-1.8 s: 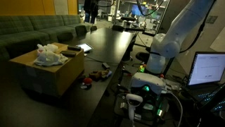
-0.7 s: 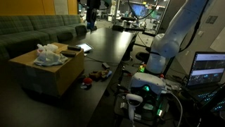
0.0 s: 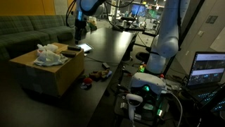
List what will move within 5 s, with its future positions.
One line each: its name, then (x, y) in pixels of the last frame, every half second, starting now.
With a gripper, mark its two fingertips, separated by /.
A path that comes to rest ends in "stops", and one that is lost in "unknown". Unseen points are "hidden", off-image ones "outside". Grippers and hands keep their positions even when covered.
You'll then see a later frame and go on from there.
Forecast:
black whiteboard eraser: (74, 48) (74, 48) (74, 48) (74, 48) (74, 48) (74, 48) (74, 48) (75, 46) (82, 47) (91, 50) (95, 57)
gripper: (79, 40)/(77, 44) (77, 42)/(75, 46) (76, 46)/(74, 50) (75, 45)/(72, 49) (75, 45)/(72, 49) (76, 46)/(73, 50) (75, 47)/(73, 49) (74, 45)/(73, 47) (82, 46)/(80, 48) (91, 48)/(89, 50) (95, 57)/(93, 58)

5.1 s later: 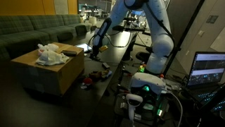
black whiteboard eraser: (95, 58) (94, 64) (94, 68) stops
gripper: (95, 58)/(93, 60) (95, 63)/(92, 65) (96, 63)/(91, 65) (99, 60)/(94, 63) (105, 60)/(99, 62) (109, 63)/(103, 64) (109, 65)/(104, 66) (109, 66)/(104, 67) (108, 65)/(103, 67) (108, 66)/(103, 67) (106, 66)/(103, 67)

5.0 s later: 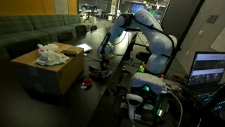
black whiteboard eraser: (104, 67) (102, 65) (98, 56) (94, 47) (86, 42) (78, 43) (73, 44) (70, 45) stops
gripper: (106, 66)/(103, 67) (103, 65)/(100, 66) (100, 56)/(97, 58) (96, 46)/(93, 47) (88, 40)/(84, 42) (80, 41)/(75, 43) (76, 43)/(71, 45) (72, 44)/(68, 46) (73, 42)/(67, 47) (71, 40)/(64, 44) (70, 46)/(65, 51)

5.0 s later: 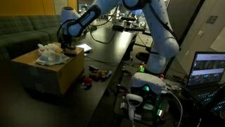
black whiteboard eraser: (69, 53) (69, 54) (69, 54) (70, 54) (76, 53) (82, 52) (90, 54) (101, 62) (104, 66) (104, 64) (104, 66)
gripper: (70, 46)/(65, 51) (74, 49)/(70, 54) (74, 51)/(71, 56) (72, 54)/(71, 57) (74, 54)/(72, 56) (81, 50)/(80, 53) (95, 54)/(93, 57) (105, 63)/(103, 65) (108, 67)/(105, 68) (107, 66)/(104, 67) (107, 63)/(101, 65)

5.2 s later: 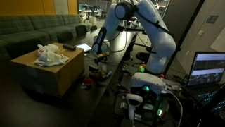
brown plush toy: (99, 75) (99, 75) (99, 75) (99, 75) (99, 75) (98, 74) (95, 68) (91, 60) (87, 52) (77, 46) (70, 44)
gripper: (105, 63)/(99, 65) (100, 67)/(94, 70) (101, 69)/(95, 73) (102, 71)/(97, 75) (102, 73)/(97, 76) (100, 74)/(98, 75) (97, 74)/(96, 74) (94, 65)/(94, 66) (88, 51)/(88, 52) (79, 43)/(78, 44) (69, 43)/(69, 44)

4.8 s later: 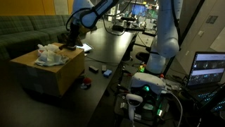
brown plush toy: (71, 42) (69, 46) (67, 50) stops
white and pink plush toy: (47, 49) (47, 49) (46, 49) (46, 49) (46, 49) (46, 49) (46, 49) (46, 48) (44, 46) (43, 43) (39, 35)
gripper: (72, 41)/(72, 42) (68, 48)/(67, 49) (68, 49)/(67, 50) (68, 42)/(64, 46) (58, 33)/(52, 38) (52, 37)/(45, 41) (53, 43)/(47, 47) (55, 47)/(49, 51) (54, 49)/(51, 51) (52, 47)/(52, 48) (45, 37)/(45, 37)

